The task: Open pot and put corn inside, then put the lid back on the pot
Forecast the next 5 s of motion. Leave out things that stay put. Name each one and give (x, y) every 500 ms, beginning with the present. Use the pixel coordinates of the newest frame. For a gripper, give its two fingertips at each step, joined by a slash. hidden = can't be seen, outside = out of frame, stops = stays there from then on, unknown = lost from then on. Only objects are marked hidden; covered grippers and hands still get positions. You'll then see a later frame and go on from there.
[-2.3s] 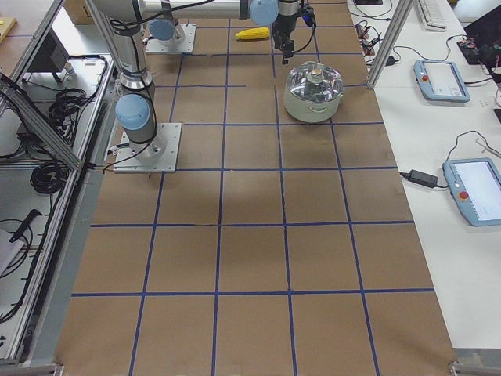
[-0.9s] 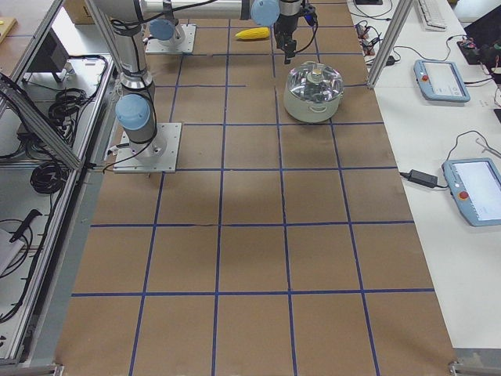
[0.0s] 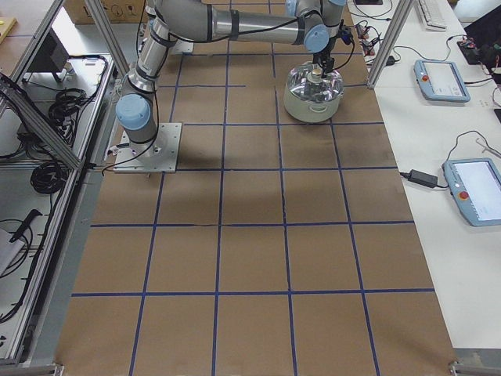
glass pot lid: (315, 81) (315, 81) (315, 81) (315, 80) (311, 73) (302, 61) (292, 65) (284, 70) (280, 72) stops
robot's left gripper: outside outside outside outside outside outside outside/(265, 3) (262, 12)/(263, 20) (258, 27)/(259, 35) (258, 33)/(258, 38) (265, 30)/(266, 33)
robot's right gripper: (315, 64)/(323, 77) (317, 67)/(324, 80) (315, 68)/(322, 80) (313, 71)/(318, 78) (312, 58)/(317, 66) (302, 48)/(306, 57) (291, 49)/(295, 58) (282, 56)/(286, 65) (279, 60)/(282, 69) stops

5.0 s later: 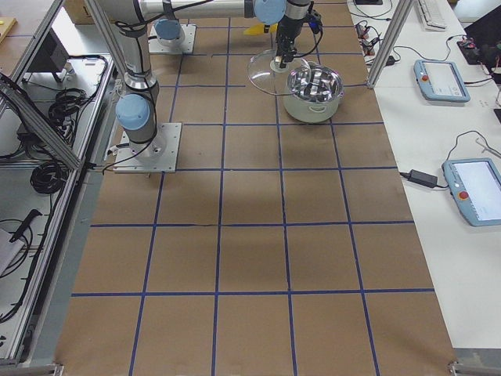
glass pot lid: (279, 73) (279, 74) (276, 76) (272, 78) (271, 78) (271, 78) (277, 76) (289, 74) (303, 75) (310, 77) (313, 80)
yellow corn cob: (261, 28) hidden hidden (318, 57) (317, 70) (317, 87) (316, 93) stops
robot's left gripper: (266, 30)/(266, 33) (288, 28)/(289, 31) (315, 39)/(315, 41) (325, 59)/(325, 62) (324, 70)/(324, 74) (325, 68)/(325, 77) (323, 46)/(324, 56) (300, 10)/(302, 19) outside outside outside
robot's right gripper: (278, 59)/(282, 67) (278, 61)/(282, 70) (276, 62)/(279, 71) (271, 65)/(274, 73) (271, 65)/(274, 73) (270, 65)/(273, 74) (273, 63)/(276, 72) (289, 58)/(293, 66) (302, 60)/(307, 68) (310, 65)/(315, 73) (313, 68)/(318, 76)

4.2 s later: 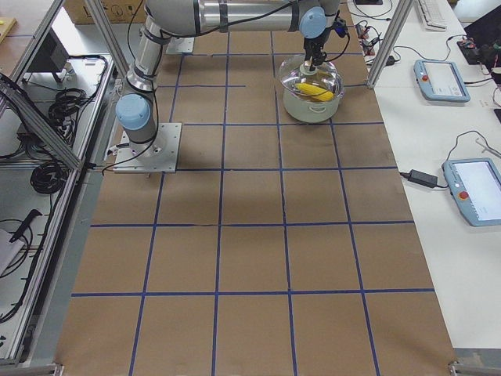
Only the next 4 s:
robot's right gripper: (306, 63)/(311, 70) (312, 67)/(317, 74) (313, 69)/(318, 76) (313, 70)/(318, 77) (314, 70)/(318, 77) (314, 70)/(319, 77) (316, 64)/(325, 77) (312, 53)/(322, 67) (288, 47)/(296, 61)

